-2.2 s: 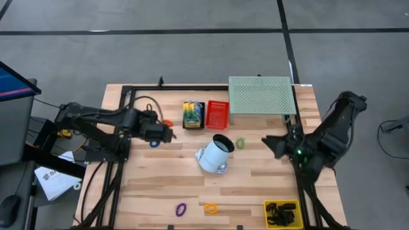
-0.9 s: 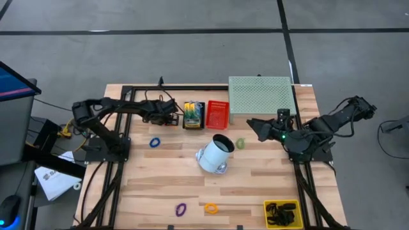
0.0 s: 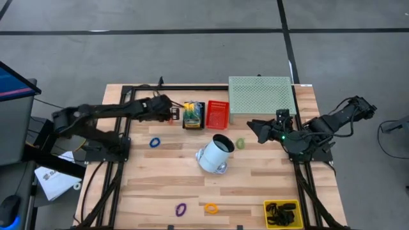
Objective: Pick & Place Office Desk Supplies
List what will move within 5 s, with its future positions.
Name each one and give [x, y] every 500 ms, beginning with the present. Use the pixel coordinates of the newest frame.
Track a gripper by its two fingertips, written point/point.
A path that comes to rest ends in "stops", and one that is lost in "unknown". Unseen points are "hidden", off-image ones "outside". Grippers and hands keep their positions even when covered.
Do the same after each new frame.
red ring: [170, 119] [187, 118] [211, 107] [215, 108] [218, 108] [218, 107] [218, 106] [217, 110] [216, 114] [215, 117] [215, 118]
robot's left gripper: [171, 116]/[171, 116] [190, 115]/[191, 115] [213, 106]/[213, 106] [217, 108]/[217, 108] [213, 106]/[217, 108] [213, 97]/[214, 97] [210, 95]/[210, 95] [212, 107]/[212, 107] [209, 108]/[209, 108] [208, 112]/[208, 112] [210, 112]/[210, 112]

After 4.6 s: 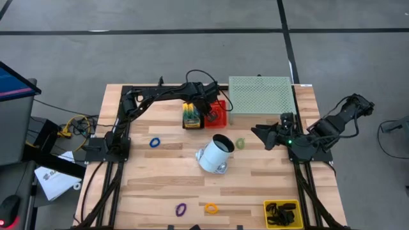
robot's left gripper: [207, 112]/[207, 112] [211, 112]/[211, 112] [211, 114]/[211, 114] [210, 119]/[210, 119] [208, 120]/[208, 120] [211, 109]/[211, 109] [187, 80]/[188, 82] [188, 84]/[190, 87] stops
robot's right gripper: [252, 128]/[256, 126] [252, 128]/[256, 125] [252, 128]/[256, 125] [253, 129]/[257, 126] [253, 130]/[257, 127] [254, 129]/[258, 126] [261, 145]/[268, 145] [244, 147]/[253, 147] [240, 145]/[247, 144] [243, 145]/[244, 145] [256, 146]/[256, 146]

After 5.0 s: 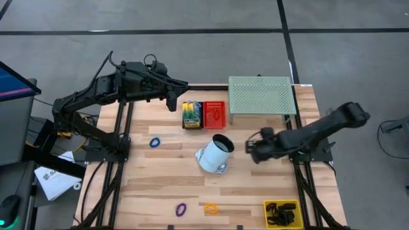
blue ring: [155, 142] [155, 142] [155, 142] [155, 142] [155, 142] [155, 142] [155, 142] hidden [155, 142] hidden [186, 138]
robot's left gripper: [188, 83]/[190, 86] [187, 82]/[190, 84] [174, 79]/[177, 82] [170, 79]/[173, 82] [170, 80]/[173, 83] [158, 104]/[160, 108] [145, 136]/[149, 138] [148, 142]/[151, 143] [149, 142]/[153, 143] [161, 143]/[161, 143] [192, 123]/[192, 123]
robot's right gripper: [256, 146]/[256, 146] [242, 114]/[242, 114] [220, 104]/[220, 104] [218, 107]/[218, 107] [215, 109]/[220, 106] [212, 105]/[218, 100] [220, 104]/[228, 100] [219, 111]/[227, 107] [219, 112]/[227, 108] [224, 121]/[231, 116] [253, 117]/[261, 115]

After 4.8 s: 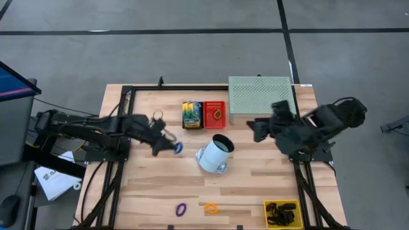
blue ring: [178, 148] [198, 123] [210, 110] [211, 115] [211, 120] stops
robot's left gripper: [177, 147]/[177, 147] [205, 99]/[205, 99] [209, 111]/[209, 111] [207, 108]/[209, 111] [197, 121]/[198, 126] [171, 171]/[172, 176] [172, 196]/[173, 202] [180, 201]/[180, 206] [182, 201]/[183, 206] [180, 203]/[181, 204] [181, 201]/[181, 201]
robot's right gripper: [246, 121]/[254, 119] [254, 114]/[262, 113] [255, 117]/[262, 115] [255, 117]/[262, 115] [254, 122]/[262, 118] [250, 149]/[256, 143] [239, 167]/[247, 161] [246, 194]/[254, 187] [249, 207]/[257, 201] [231, 213]/[238, 207] [213, 216]/[221, 210]

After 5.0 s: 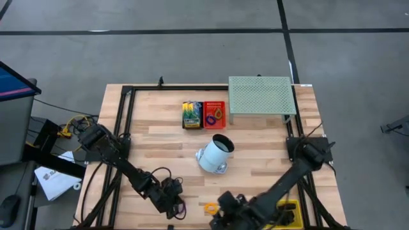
purple ring: [181, 209] [181, 203] [192, 175] [196, 119] [208, 109] [210, 109] stops
robot's left gripper: [181, 201]/[181, 201] [182, 197]/[182, 198] [191, 174]/[191, 174] [194, 109]/[194, 109] [211, 103]/[211, 103] [210, 102]/[211, 103] [210, 99]/[213, 104] [178, 111]/[180, 115] [169, 127]/[170, 130] stops
robot's right gripper: [213, 216]/[221, 210] [215, 218]/[222, 211] [224, 221]/[232, 214] [223, 217]/[231, 211] [218, 206]/[226, 200] [217, 206]/[225, 200] [217, 206]/[225, 199] [217, 206]/[225, 200] [216, 202]/[224, 196] [213, 208]/[221, 203] [213, 211]/[220, 206]

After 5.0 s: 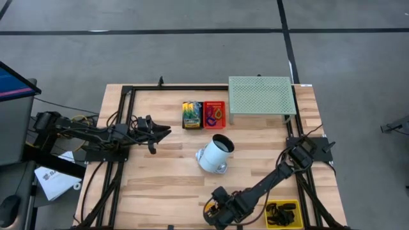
orange ring: [211, 208] [211, 208] [211, 207] [253, 220] [252, 184] [239, 136] [218, 114] [211, 109] [212, 111] stops
robot's left gripper: [171, 127]/[171, 130] [171, 127]/[171, 130] [171, 127]/[171, 130] [171, 128]/[172, 131] [171, 127]/[172, 130] [172, 127]/[172, 130] [171, 124]/[172, 127] [171, 124]/[172, 127] [172, 125]/[172, 127] [171, 124]/[172, 126] [166, 108]/[170, 110]
robot's right gripper: [213, 211]/[220, 206] [216, 207]/[219, 205] [217, 205]/[217, 205] [256, 222]/[256, 222] [256, 184]/[256, 184] [241, 137]/[241, 137] [221, 111]/[221, 111] [214, 109]/[214, 109] [216, 108]/[217, 107] [214, 106]/[219, 103] [216, 96]/[220, 93]

